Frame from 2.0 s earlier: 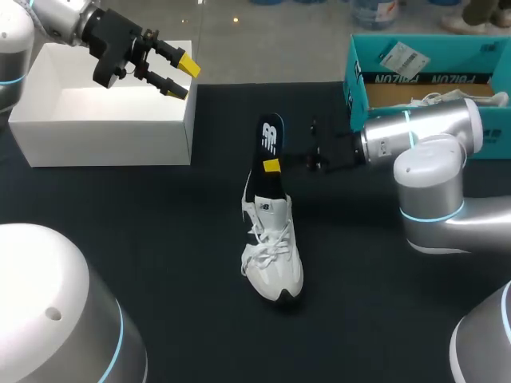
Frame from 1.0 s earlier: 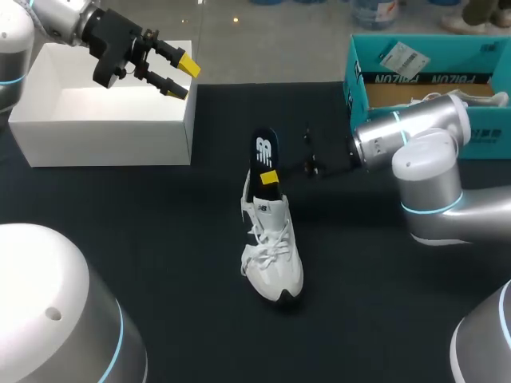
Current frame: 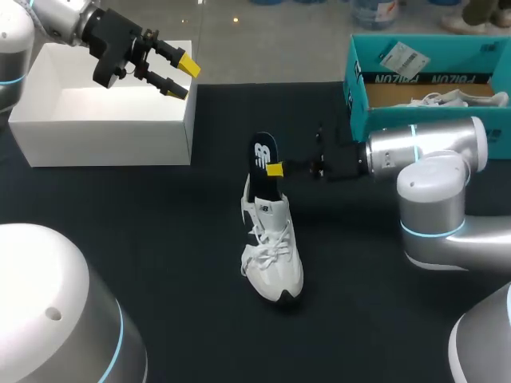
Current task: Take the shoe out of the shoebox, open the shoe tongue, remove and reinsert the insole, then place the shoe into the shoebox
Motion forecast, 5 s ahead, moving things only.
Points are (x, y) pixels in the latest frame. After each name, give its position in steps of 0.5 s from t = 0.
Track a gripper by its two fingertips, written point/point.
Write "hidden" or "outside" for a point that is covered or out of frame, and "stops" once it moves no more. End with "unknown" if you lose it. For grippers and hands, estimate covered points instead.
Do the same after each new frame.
black insole with white logo: (267, 193) (267, 196) (266, 200) (266, 206) (266, 210) (266, 211) (267, 219) (267, 219) (267, 226) (268, 232) (268, 232)
robot's right gripper: (268, 171)/(268, 171) (267, 178)/(268, 178) (265, 179)/(267, 178) (265, 189)/(265, 189) (266, 187)/(268, 186) (268, 181)/(268, 181) (267, 194)/(267, 194) (267, 179)/(269, 178) (266, 177)/(266, 177) (265, 193)/(265, 193) (265, 189)/(269, 187)

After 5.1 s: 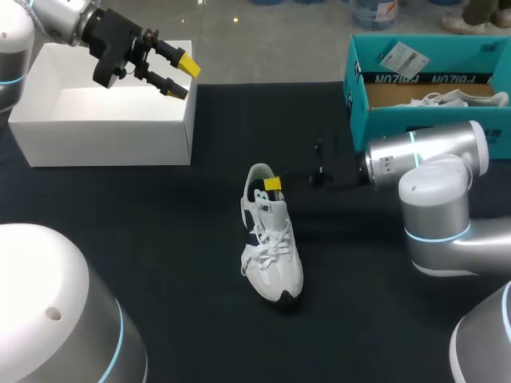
robot's right gripper: (265, 186)/(271, 183) (270, 160)/(284, 159) (274, 154)/(281, 155) (277, 157)/(277, 157) (271, 168)/(271, 168) (272, 168)/(272, 168) (270, 168)/(270, 168) (263, 184)/(263, 184) (260, 193)/(260, 193) (260, 204)/(260, 204) (256, 201)/(256, 201)

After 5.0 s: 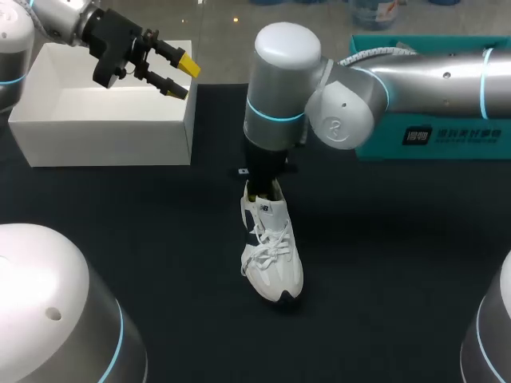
robot's right gripper: (256, 201)/(256, 201) (258, 198)/(258, 198) (255, 203)/(255, 203) (262, 213)/(262, 213) (257, 212)/(257, 212) (262, 209)/(262, 209) (260, 212)/(263, 212) (248, 215)/(281, 212) (246, 215)/(286, 212) (244, 217)/(286, 214) (236, 215)/(280, 214)

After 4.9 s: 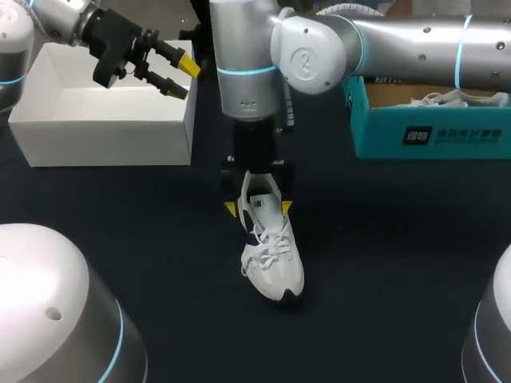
robot's right gripper: (237, 216)/(280, 215) (221, 204)/(265, 206) (223, 205)/(259, 206) (248, 214)/(251, 214) (264, 223)/(264, 223) (274, 217)/(274, 217) (268, 215)/(268, 215) (273, 212)/(273, 212) (265, 197)/(265, 197) (264, 197)/(267, 195) (252, 204)/(279, 189)

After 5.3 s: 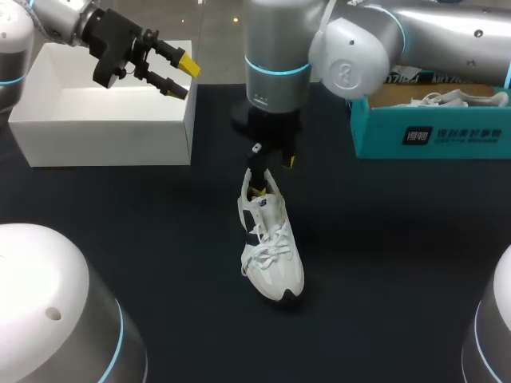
white sneaker: (270, 235) (270, 235) (270, 235) (270, 235) (270, 235) (270, 235) (271, 230) (278, 216) (292, 190) (311, 168) (335, 150)
robot's right gripper: (261, 195)/(285, 170) (270, 191)/(275, 158) (272, 184)/(271, 149) (264, 176)/(259, 142) (261, 178)/(255, 147) (260, 187)/(254, 158) (259, 189)/(255, 169) (259, 180)/(258, 176) (270, 155)/(269, 150) (285, 111)/(283, 106) (289, 101)/(287, 95)

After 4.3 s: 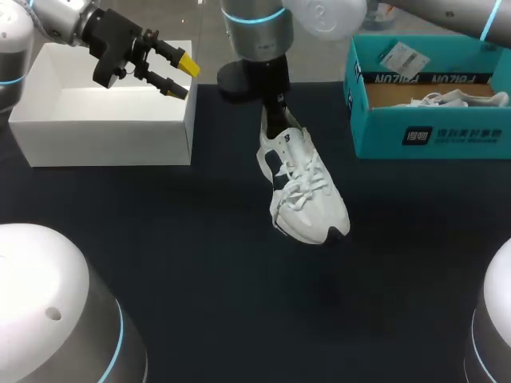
white sneaker: (301, 175) (325, 157) (349, 139) (374, 121) (423, 108) (446, 103) (464, 91) (502, 60) (509, 44) (509, 40) (477, 42)
robot's right gripper: (277, 129)/(276, 124) (288, 100)/(287, 95) (293, 95)/(291, 90) (351, 66)/(349, 61) (415, 54)/(414, 49) (425, 54)/(424, 49) (446, 41)/(445, 36) (488, 16)/(487, 11) (499, 3)/outside (499, 1)/outside outside

